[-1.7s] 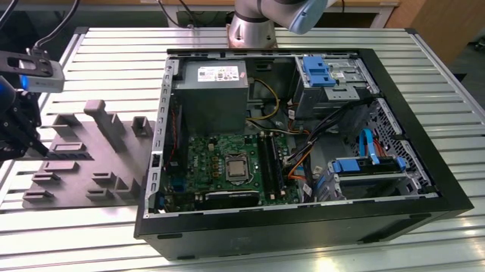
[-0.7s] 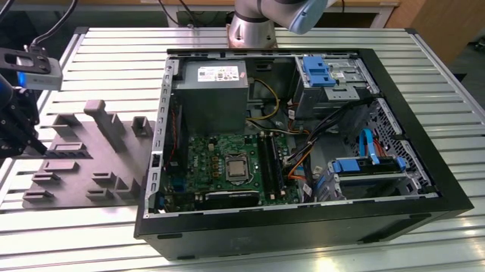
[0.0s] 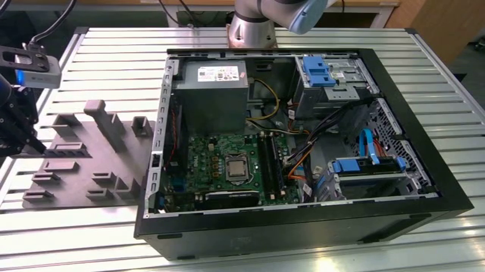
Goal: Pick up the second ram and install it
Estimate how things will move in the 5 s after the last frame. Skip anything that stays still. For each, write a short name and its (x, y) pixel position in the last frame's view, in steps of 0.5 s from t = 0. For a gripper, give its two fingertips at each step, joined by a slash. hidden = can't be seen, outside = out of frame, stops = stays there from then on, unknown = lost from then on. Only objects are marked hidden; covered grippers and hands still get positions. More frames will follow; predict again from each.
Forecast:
RAM stick: (45, 153) (44, 152) (43, 152) (42, 151) (41, 150) (40, 149) (39, 148) (39, 147) stops
gripper: (42, 154)/(41, 155) (41, 154)/(41, 155) (40, 153)/(40, 154) (39, 152)/(39, 153) (38, 151)/(38, 152) (37, 150)/(37, 151) (37, 149)/(36, 150) (36, 149)/(35, 150) stops

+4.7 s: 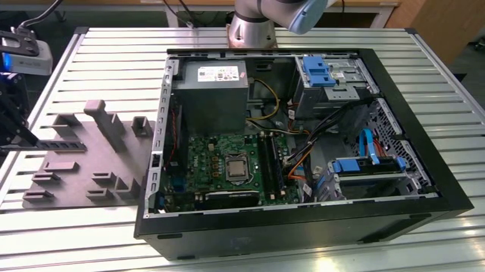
RAM stick: (36, 145) (35, 144) (34, 144) (33, 143) (32, 142) (31, 141) (30, 139) (29, 138) (28, 137) stops
gripper: (34, 147)/(33, 148) (33, 146)/(32, 147) (32, 145)/(31, 146) (31, 144)/(31, 145) (30, 143)/(30, 144) (29, 142)/(29, 143) (28, 140)/(27, 141) (27, 139)/(26, 140) (26, 138)/(25, 139) stops

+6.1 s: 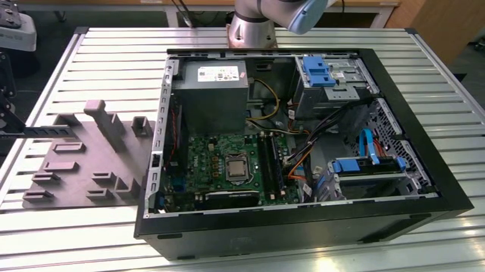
RAM stick: (23, 132) (21, 131) (20, 130) (19, 128) (17, 127) (16, 126) (15, 124) (13, 123) (12, 122) stops
gripper: (21, 134)/(20, 135) (20, 133)/(19, 134) (18, 131)/(18, 132) (17, 130)/(16, 131) (16, 129)/(15, 130) (14, 127)/(13, 128) (13, 126)/(12, 127) (11, 124)/(10, 125) (9, 123)/(9, 124) (8, 121)/(7, 122) (7, 120)/(6, 121)

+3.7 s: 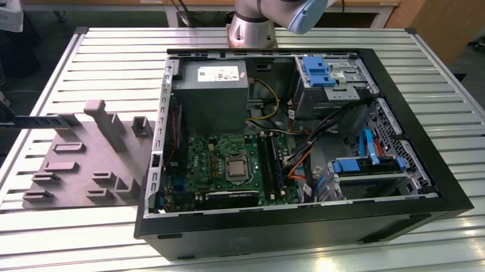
RAM stick: (13, 122) (12, 121) (11, 119) (10, 118) (9, 117) (9, 117) (10, 117) (11, 116) (15, 116) (20, 116) (25, 116)
gripper: (10, 124)/(10, 125) (9, 122)/(8, 123) (7, 121)/(7, 122) (6, 119)/(5, 120) (5, 118)/(4, 119) (5, 118)/(4, 119) (6, 118)/(5, 119) (10, 118)/(9, 119) (14, 118)/(14, 119) (18, 117)/(18, 119) (23, 117)/(22, 118)

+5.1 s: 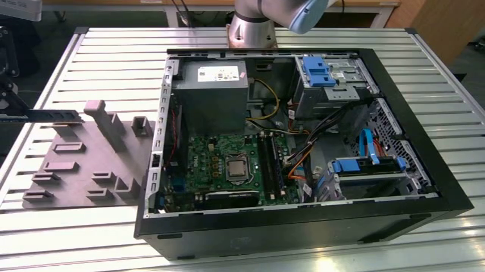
RAM stick: (26, 116) (27, 115) (29, 115) (30, 114) (29, 112) (28, 112) (28, 111) (34, 111) (40, 110) (48, 110) (56, 110)
gripper: (24, 117)/(23, 118) (29, 117)/(28, 118) (29, 117)/(29, 118) (28, 115)/(27, 116) (26, 114)/(25, 115) (25, 112)/(24, 113) (25, 112)/(24, 113) (29, 112)/(29, 113) (37, 112)/(36, 113) (44, 111)/(43, 113) (51, 111)/(51, 112)

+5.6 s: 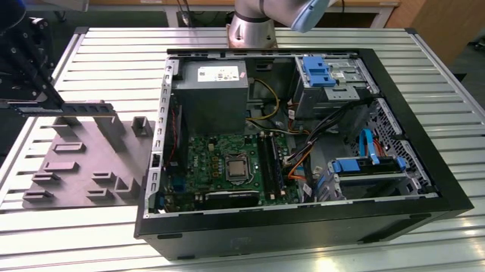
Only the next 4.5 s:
RAM stick: (63, 110) (68, 109) (73, 109) (78, 109) (83, 109) (87, 108) (92, 108) (96, 108) (100, 108) (105, 108)
gripper: (58, 111)/(58, 112) (64, 111)/(63, 112) (69, 111)/(68, 112) (73, 110)/(73, 111) (78, 110)/(78, 111) (83, 110)/(82, 111) (87, 110)/(87, 111) (91, 110)/(91, 111) (95, 110)/(95, 110) (99, 109)/(98, 110)

